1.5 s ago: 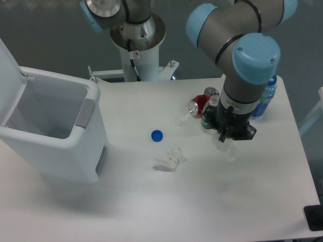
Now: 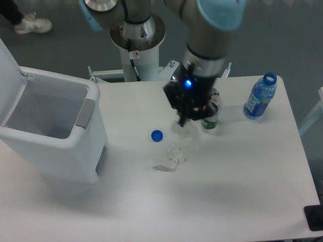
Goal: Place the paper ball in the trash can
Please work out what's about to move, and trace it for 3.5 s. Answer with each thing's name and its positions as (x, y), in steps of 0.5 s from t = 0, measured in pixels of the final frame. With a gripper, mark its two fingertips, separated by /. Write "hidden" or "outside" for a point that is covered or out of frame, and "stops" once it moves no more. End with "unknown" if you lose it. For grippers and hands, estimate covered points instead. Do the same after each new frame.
crumpled white paper ball: (187, 133) (126, 108) (69, 95) (48, 96) hidden hidden hidden hidden
gripper: (182, 124)/(182, 124) (118, 86)/(118, 86) (57, 79)/(57, 79) (34, 84)/(30, 80) (55, 94)/(29, 70) (143, 118)/(109, 103) (206, 152)/(175, 138) (234, 157)/(209, 140)

